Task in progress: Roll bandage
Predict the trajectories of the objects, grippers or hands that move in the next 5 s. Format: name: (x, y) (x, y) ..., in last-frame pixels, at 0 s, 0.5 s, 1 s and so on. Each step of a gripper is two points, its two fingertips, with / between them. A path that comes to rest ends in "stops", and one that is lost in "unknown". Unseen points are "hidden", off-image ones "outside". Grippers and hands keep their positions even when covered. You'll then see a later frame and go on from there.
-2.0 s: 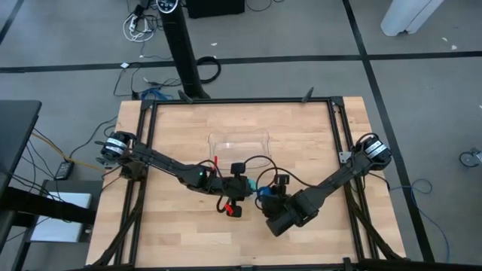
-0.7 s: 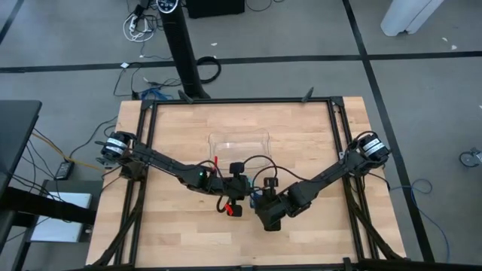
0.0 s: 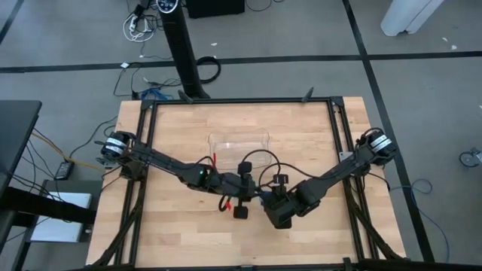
clear bag with blue and teal bandages: (256, 193) (253, 193) (251, 194) (249, 194) (249, 195) (246, 195) (244, 190) (252, 192) (261, 198) (269, 204) (278, 211)
robot's left gripper: (264, 192)/(263, 194) (260, 189)/(259, 191) (254, 184)/(252, 192) (248, 184)/(246, 191) (246, 190)/(246, 190) (249, 194)/(249, 194) (252, 194)/(252, 194) (257, 201)/(257, 201) (267, 204)/(267, 204) (271, 209)/(271, 209) (276, 208)/(276, 209)
robot's right gripper: (271, 205)/(270, 196) (267, 202)/(267, 193) (267, 204)/(267, 195) (264, 204)/(263, 195) (263, 205)/(262, 197) (259, 207)/(258, 199) (257, 201)/(257, 193) (265, 201)/(265, 193) (280, 210)/(281, 203) (283, 216)/(283, 210) (290, 221)/(292, 215)

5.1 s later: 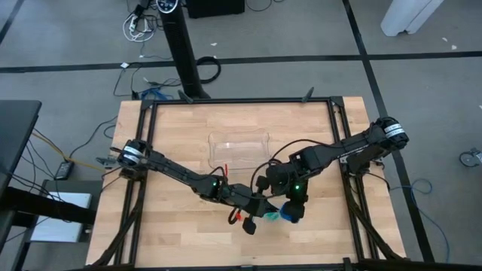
clear bag with blue and teal bandages: (279, 212) (280, 207) (283, 209) (282, 211) (281, 212) (275, 210) (274, 209) (271, 209) (269, 209) (268, 210) (261, 209)
robot's left gripper: (278, 209)/(278, 209) (280, 207)/(280, 208) (281, 207)/(281, 208) (281, 208)/(281, 208) (280, 207)/(280, 207) (279, 204)/(279, 205) (280, 204)/(280, 204) (278, 202)/(278, 202) (275, 200)/(275, 200) (272, 204)/(272, 204) (261, 205)/(261, 205)
robot's right gripper: (293, 222)/(294, 216) (298, 219)/(300, 213) (295, 216)/(299, 209) (294, 218)/(299, 209) (293, 217)/(297, 208) (286, 213)/(289, 204) (285, 210)/(288, 202) (282, 209)/(285, 199) (281, 206)/(283, 197) (291, 198)/(292, 186) (286, 205)/(286, 195)

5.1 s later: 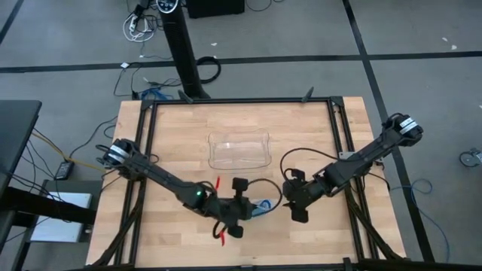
clear bag with blue and teal bandages: (259, 209) (258, 205) (260, 205) (261, 203) (263, 200) (265, 200) (267, 200) (267, 198) (265, 197) stops
robot's left gripper: (258, 205)/(258, 205) (255, 202)/(255, 202) (257, 202)/(257, 202) (256, 201)/(256, 202) (251, 196)/(251, 197) (250, 194)/(251, 202) (261, 191)/(263, 202) (274, 186)/(275, 197) (278, 189)/(279, 200) (277, 189)/(278, 197) (275, 190)/(275, 197)
robot's right gripper: (284, 206)/(284, 195) (279, 202)/(279, 191) (274, 202)/(273, 193) (270, 199)/(270, 198) (278, 200)/(278, 200) (283, 200)/(283, 200) (283, 200)/(283, 200) (281, 198)/(281, 198) (276, 197)/(276, 197) stops

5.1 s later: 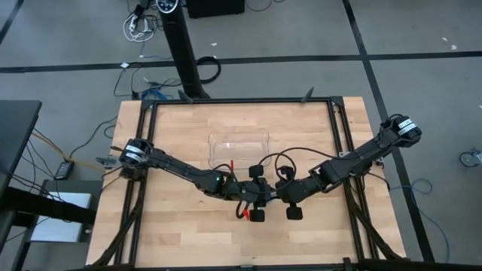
robot's left gripper: (275, 190)/(276, 196) (275, 192)/(275, 193) (273, 192)/(273, 194) (269, 192)/(269, 193) (271, 193)/(271, 194) (271, 192)/(271, 193) (262, 194)/(262, 196) (264, 195)/(264, 196) (263, 194)/(263, 196) (267, 194)/(267, 196) (263, 194)/(263, 195)

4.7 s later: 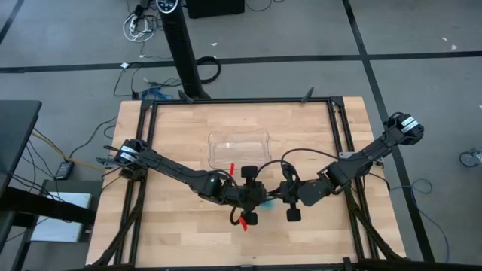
clear bag with blue and teal bandages: (265, 201) (265, 202) (265, 202) (264, 204) (261, 211) (258, 219) (257, 226) (265, 234) (273, 242) (269, 241) (269, 236)
robot's left gripper: (266, 194)/(266, 195) (258, 194)/(258, 195) (263, 194)/(263, 196) (265, 194)/(265, 196) (257, 193)/(257, 195) (255, 206)/(254, 207) (259, 225)/(257, 226) (267, 238)/(265, 239) (269, 236)/(268, 236) (273, 231)/(271, 232) (271, 222)/(270, 223)
robot's right gripper: (269, 195)/(269, 195) (270, 196)/(270, 196) (269, 202)/(268, 196) (268, 197)/(268, 196) (268, 196)/(268, 196) (270, 199)/(270, 198) (271, 206)/(268, 200) (273, 219)/(268, 213) (273, 214)/(266, 206) (274, 220)/(265, 213) (274, 219)/(269, 215)

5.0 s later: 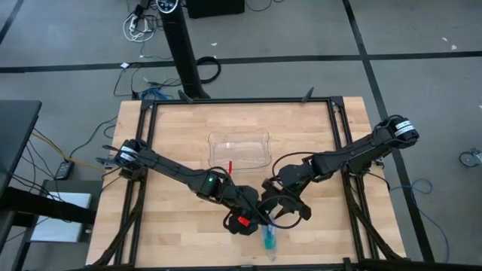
clear bag with blue and teal bandages: (269, 236) (268, 228) (261, 218) (264, 199) (271, 191) (276, 192) (275, 197) (267, 192) (263, 195) stops
robot's left gripper: (271, 222)/(270, 223) (271, 215)/(270, 217) (268, 207)/(262, 213) (254, 186)/(254, 195) (256, 183)/(257, 193) (264, 208)/(264, 218) (255, 199)/(256, 208) (253, 185)/(255, 194) (253, 186)/(255, 194) (254, 190)/(254, 190) (252, 189)/(252, 190)
robot's right gripper: (274, 219)/(269, 215) (267, 209)/(267, 209) (265, 200)/(265, 200) (272, 184)/(272, 184) (281, 182)/(281, 182) (289, 187)/(289, 187) (288, 194)/(288, 194) (278, 189)/(278, 189) (274, 188)/(274, 188) stops

